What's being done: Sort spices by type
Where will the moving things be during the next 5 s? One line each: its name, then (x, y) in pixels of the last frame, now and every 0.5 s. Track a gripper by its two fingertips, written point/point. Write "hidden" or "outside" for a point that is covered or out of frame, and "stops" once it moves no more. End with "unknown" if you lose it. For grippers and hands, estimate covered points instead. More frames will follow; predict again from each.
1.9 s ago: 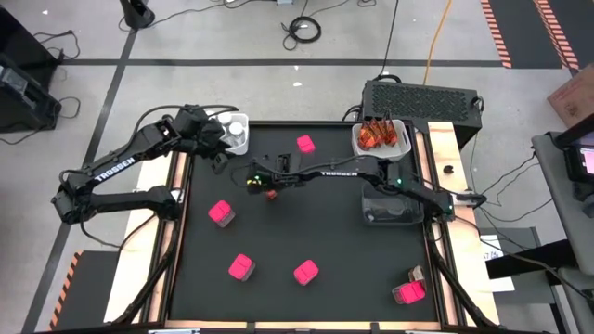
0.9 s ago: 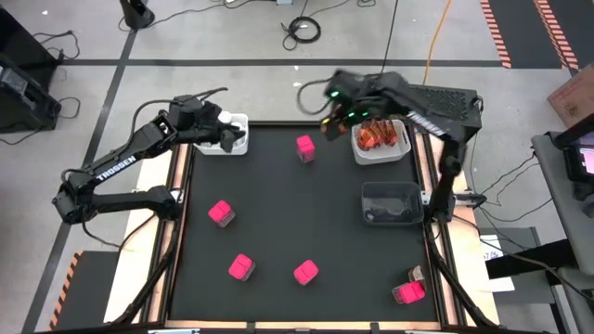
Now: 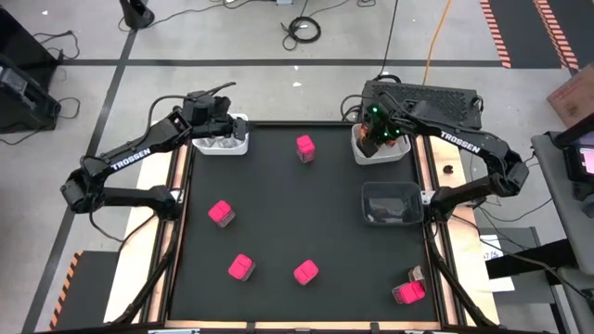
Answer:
left gripper: (254, 124)/(254, 130) (252, 125)/(252, 131) (252, 125)/(252, 131) (252, 125)/(252, 131) (259, 136)/(258, 142) (263, 156)/(262, 163) (267, 163)/(266, 169) (270, 165)/(270, 171) (273, 166)/(274, 172) stops
right gripper: (368, 144)/(366, 148) (368, 148)/(365, 151) (368, 147)/(363, 153) (368, 147)/(362, 154) (371, 142)/(363, 151) (352, 176)/(354, 189) (377, 233)/(385, 243) (392, 256)/(404, 264) (404, 269)/(419, 275) (410, 274)/(424, 279) (412, 274)/(421, 278)

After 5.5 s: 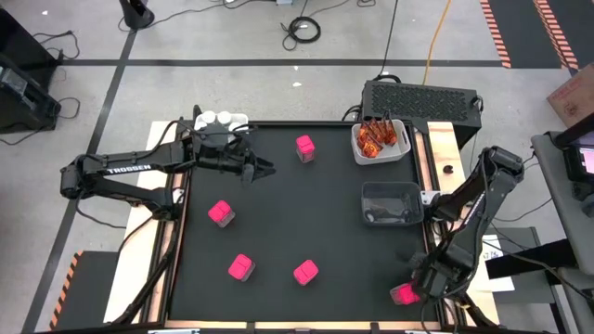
orange spice packet: hidden (360, 245) (364, 180) (371, 150) (373, 146) (372, 142) (370, 140) (369, 140) (370, 139) stops
spice jar with pink lid: (406, 294) (389, 297) stops
left gripper: (275, 164)/(276, 172) (270, 142)/(270, 151) (272, 135)/(271, 144) (262, 103)/(265, 108) (258, 91)/(262, 96) (260, 110)/(260, 118) (258, 114)/(258, 123) (259, 110)/(263, 117) (266, 117)/(269, 125) (263, 120)/(265, 128) (262, 135)/(266, 142)
right gripper: (414, 274)/(419, 277) (376, 247)/(378, 252) (369, 177)/(369, 183) (376, 148)/(375, 154) (378, 144)/(377, 150) (376, 140)/(375, 146) (373, 138)/(371, 143) (372, 137)/(370, 143) (373, 136)/(371, 142) (375, 137)/(373, 143) (379, 138)/(375, 145)

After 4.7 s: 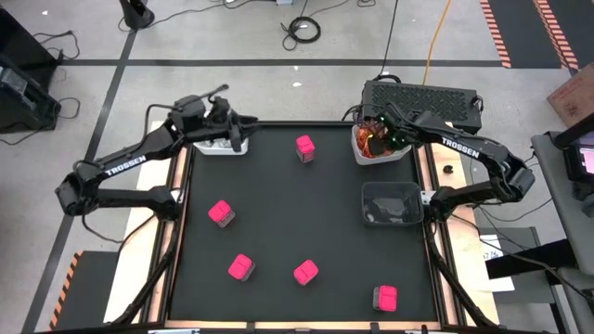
left gripper: (259, 119)/(260, 127) (262, 138)/(266, 146) (261, 144)/(267, 152) (261, 148)/(267, 155) (259, 147)/(266, 154) (260, 143)/(265, 151) (262, 140)/(267, 148) stops
right gripper: (377, 138)/(374, 144) (381, 138)/(375, 146) (373, 131)/(367, 140) (357, 118)/(353, 127) (328, 120)/(324, 130) (309, 134)/(300, 146) (311, 142)/(299, 155) (314, 142)/(303, 157) stops

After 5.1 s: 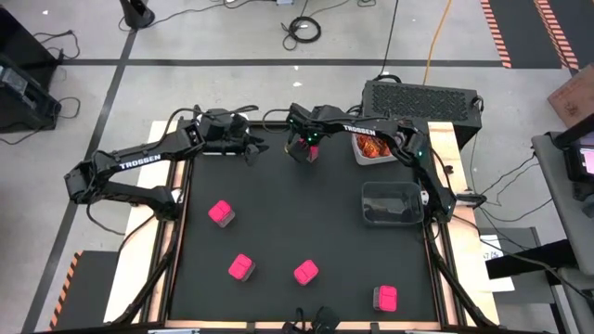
spice jar with pink lid: (309, 148) (312, 148) (328, 150) (362, 170) (383, 197) (378, 203) stops
left gripper: (265, 140)/(269, 147) (259, 138)/(263, 146) (257, 139)/(260, 147) (258, 140)/(261, 149) (261, 137)/(264, 145) (263, 136)/(265, 142) (261, 139)/(265, 147) (264, 151)/(266, 160) (262, 154)/(264, 164) (262, 158)/(263, 168) (262, 162)/(263, 172)
right gripper: (313, 143)/(304, 158) (315, 141)/(307, 157) (330, 142)/(323, 159) (361, 161)/(358, 178) (381, 187)/(382, 205) (377, 192)/(378, 210) (374, 193)/(375, 211) (374, 191)/(375, 212) (372, 182)/(374, 204) (372, 208)/(378, 228) (374, 252)/(386, 268)

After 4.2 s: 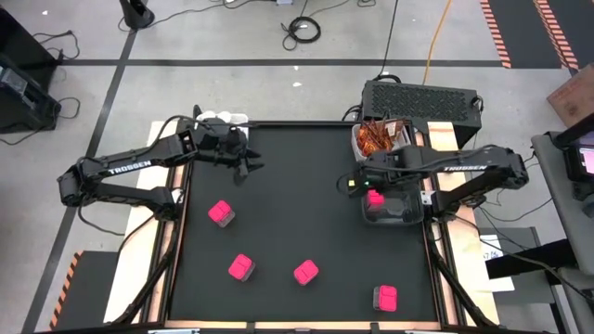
spice jar with pink lid: (385, 298) (385, 298) (385, 298) (385, 299) (386, 288) (388, 258) (390, 228) (391, 208) (393, 203) (394, 199) (391, 197)
right gripper: (371, 179)/(373, 201) (373, 223)/(381, 241) (374, 266)/(389, 281) (375, 287)/(392, 300) (378, 277)/(392, 292) (382, 247)/(392, 263) (386, 217)/(392, 234) (390, 197)/(392, 214) (391, 192)/(393, 210) (393, 188)/(394, 206) (390, 187)/(391, 205)

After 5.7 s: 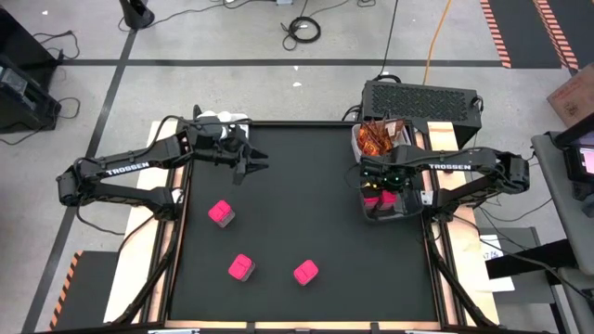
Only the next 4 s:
left gripper: (269, 156)/(269, 166) (268, 155)/(269, 165) (268, 155)/(269, 165) (268, 155)/(269, 165) (268, 155)/(269, 165) (257, 171)/(251, 182) (242, 192)/(228, 202) (233, 195)/(215, 208) (226, 186)/(218, 199)
right gripper: (387, 186)/(388, 206) (387, 180)/(388, 198) (392, 192)/(393, 199) (391, 193)/(392, 199) (391, 189)/(392, 195) (363, 185)/(364, 190) (328, 180)/(329, 186) (299, 204)/(300, 209) (261, 235)/(265, 241)

